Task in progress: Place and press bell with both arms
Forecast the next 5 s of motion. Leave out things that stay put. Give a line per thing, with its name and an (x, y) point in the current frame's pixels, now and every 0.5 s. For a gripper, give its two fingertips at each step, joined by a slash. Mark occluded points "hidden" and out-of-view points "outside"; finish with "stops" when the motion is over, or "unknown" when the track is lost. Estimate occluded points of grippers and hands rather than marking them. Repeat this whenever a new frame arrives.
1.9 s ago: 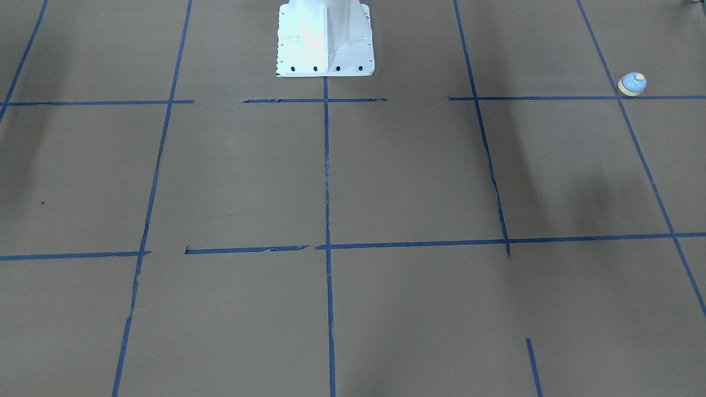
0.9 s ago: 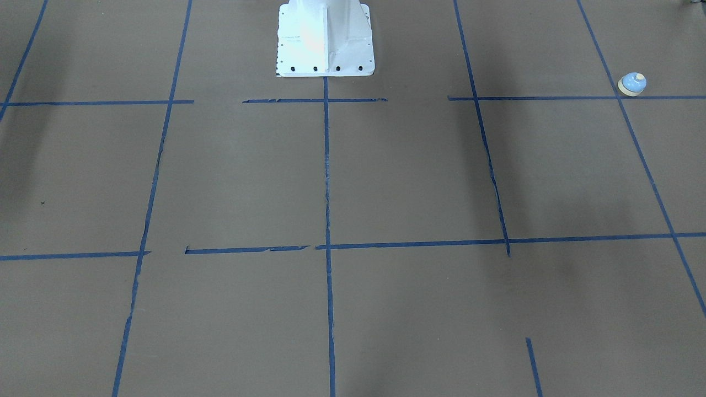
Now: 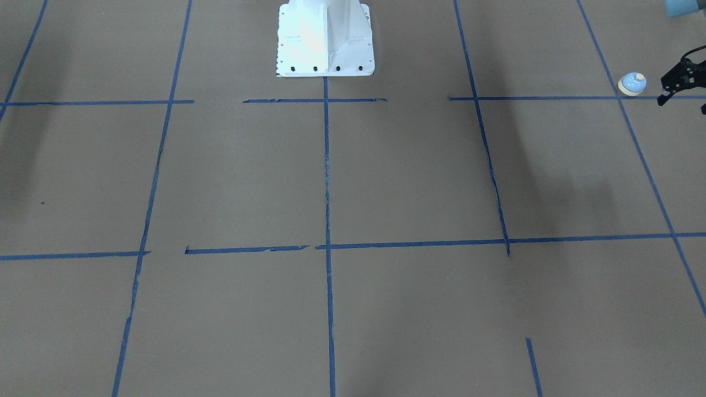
light blue bell: (632, 84) (632, 84) (632, 84) (632, 84) (632, 84) (632, 84) (632, 84) (632, 87) (633, 96) (633, 106) (621, 114)
robot's left gripper: (703, 112)/(662, 104) (659, 94)/(624, 86) (651, 89)/(617, 80) (655, 87)/(622, 79) (652, 87)/(620, 79) (649, 91)/(618, 83) (647, 91)/(616, 83) (640, 91)/(618, 85) (648, 98)/(625, 92) (650, 110)/(625, 105) (631, 121)/(603, 116)

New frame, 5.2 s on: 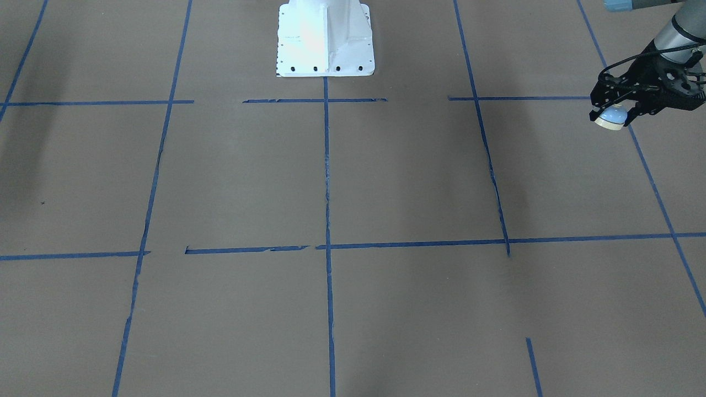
light blue bell: (612, 117) (528, 133) (445, 157) (368, 205) (332, 227) stops
robot's left gripper: (621, 124)/(593, 119) (559, 136)/(529, 133) (450, 158)/(420, 161) (364, 208)/(337, 215) (344, 220)/(317, 227) (346, 219)/(312, 227) (348, 222)/(308, 231) (391, 218)/(348, 223) (507, 187)/(462, 184) (647, 172)/(597, 163) outside/(696, 141)
robot's right gripper: outside outside outside outside outside outside outside outside outside (11, 163)/outside (113, 175)/(66, 194)

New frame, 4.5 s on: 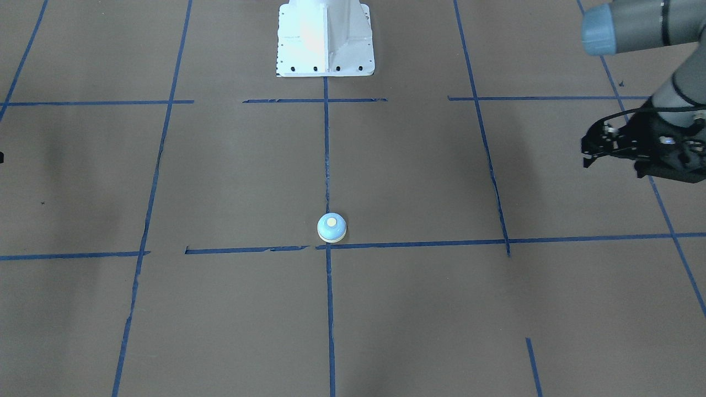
robot's left gripper: (637, 173)/(588, 164) outside/(690, 142) outside outside outside stops
robot's right gripper: (5, 162)/outside (104, 174)/(57, 194) (214, 184)/(169, 196) (311, 209)/(275, 213) (330, 216)/(330, 216) (332, 220)/(332, 220) (335, 224)/(335, 224) (334, 222)/(334, 222) (340, 220)/(340, 220) (337, 227)/(331, 226) (278, 253)/(241, 256)

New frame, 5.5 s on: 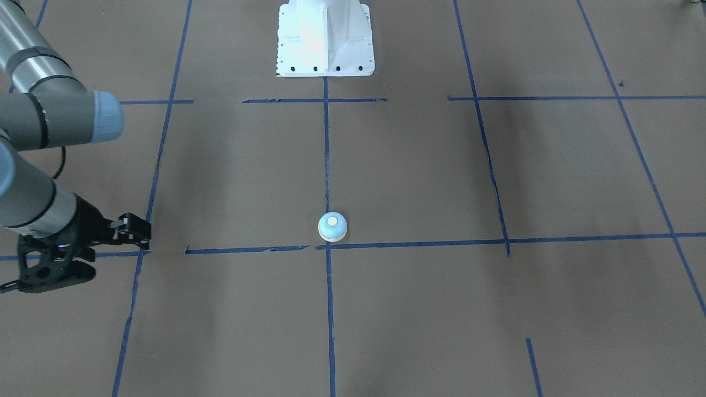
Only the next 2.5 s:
robot's right gripper: (144, 245)/(95, 257) (12, 206)/outside outside outside stops

